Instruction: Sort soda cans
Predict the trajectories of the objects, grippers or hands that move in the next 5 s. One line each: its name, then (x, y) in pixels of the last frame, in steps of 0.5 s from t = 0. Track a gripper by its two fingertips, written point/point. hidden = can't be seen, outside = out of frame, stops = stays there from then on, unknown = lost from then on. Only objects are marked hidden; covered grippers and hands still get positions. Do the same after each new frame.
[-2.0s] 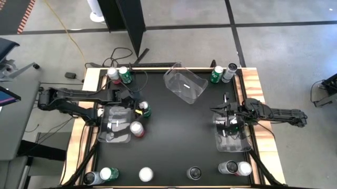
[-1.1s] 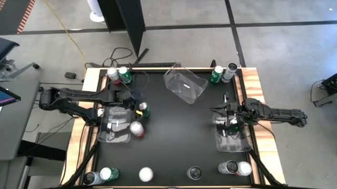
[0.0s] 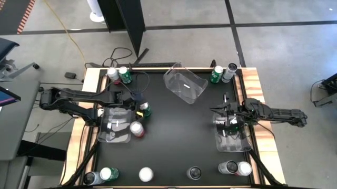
green soda can: (145, 109) (147, 104) (150, 99) (153, 91) (156, 83) (167, 76) (178, 70) (178, 68) (178, 66) (177, 68) (177, 72)
left gripper: (144, 117)/(148, 106) (145, 112)/(150, 102) (147, 108)/(151, 97) (149, 102)/(153, 88) (150, 94)/(155, 79) (162, 86)/(167, 73) (175, 80)/(178, 68) (178, 76)/(177, 67) (182, 72)/(175, 66) (182, 72)/(174, 68) (182, 73)/(172, 70)

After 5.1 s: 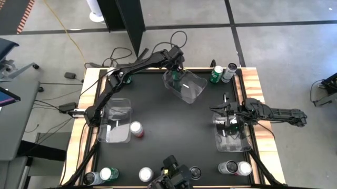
left gripper: (182, 73)/(172, 71) (182, 73)/(172, 71) (183, 73)/(171, 70) (183, 73)/(171, 70) (175, 71)/(165, 69) (167, 68)/(158, 69) (160, 66)/(148, 66) (156, 67)/(138, 65) (156, 80)/(145, 72) (155, 89)/(149, 78) (154, 93)/(148, 81)
right gripper: (209, 108)/(210, 109) (209, 108)/(210, 109) (209, 108)/(210, 109) (209, 108)/(210, 109) (209, 108)/(210, 109) (209, 108)/(210, 109) (209, 108)/(210, 109) (212, 104)/(211, 106) (225, 87)/(219, 90) (232, 74)/(222, 78) (231, 69)/(220, 71)

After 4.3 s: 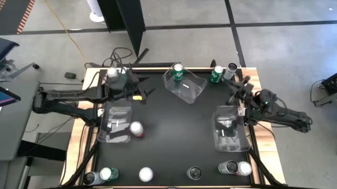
left gripper: (155, 88)/(150, 77) (155, 91)/(148, 80) (154, 94)/(147, 83) (153, 95)/(146, 82) (151, 93)/(147, 79) (151, 89)/(148, 75) stops
right gripper: (233, 77)/(223, 80) (231, 71)/(221, 74) (230, 65)/(218, 67) (227, 67)/(213, 67) (232, 71)/(217, 69) (233, 74)/(220, 72) (234, 74)/(221, 72) stops

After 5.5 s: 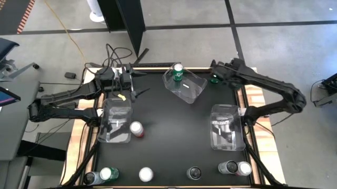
silver soda can: hidden (228, 75) (221, 98) (225, 107) (222, 109) (220, 110) stops
left gripper: (150, 88)/(147, 74) (151, 90)/(147, 78) (151, 94)/(148, 81) (151, 97)/(149, 85) (151, 99)/(149, 87) (152, 101)/(149, 89) (153, 102)/(150, 91) (153, 102)/(150, 91) (153, 102)/(150, 91) (156, 105)/(152, 93) (162, 111)/(159, 100)
right gripper: (232, 73)/(221, 77) (232, 72)/(222, 81) (225, 92)/(223, 104) (229, 103)/(224, 112) (227, 104)/(221, 113) (225, 106)/(219, 115) (224, 106)/(217, 115) (225, 104)/(217, 115) (226, 102)/(217, 115) (231, 103)/(223, 118) (238, 116)/(230, 131)

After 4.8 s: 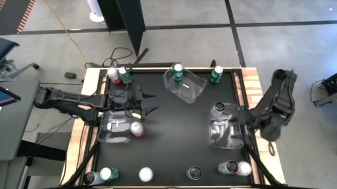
silver soda can: (228, 167) (228, 167) (228, 167) (228, 167) (228, 167) (226, 164) (222, 154) (219, 144) (220, 126) (218, 123) (217, 122)
left gripper: (159, 107)/(156, 96) (166, 117)/(164, 105) (169, 119)/(166, 108) (170, 121)/(167, 110) (170, 121)/(166, 110) (170, 120)/(166, 108) (172, 116)/(168, 104) (172, 111)/(169, 99) (167, 104)/(165, 91) (166, 100)/(164, 87) (166, 100)/(164, 86)
right gripper: (237, 107)/(230, 122) (240, 131)/(232, 145) (231, 150)/(233, 166) (227, 158)/(232, 174) (225, 159)/(229, 175) (224, 156)/(227, 171) (222, 147)/(224, 161) (220, 136)/(222, 150) (222, 119)/(218, 132) (220, 117)/(215, 128) (217, 115)/(213, 128)

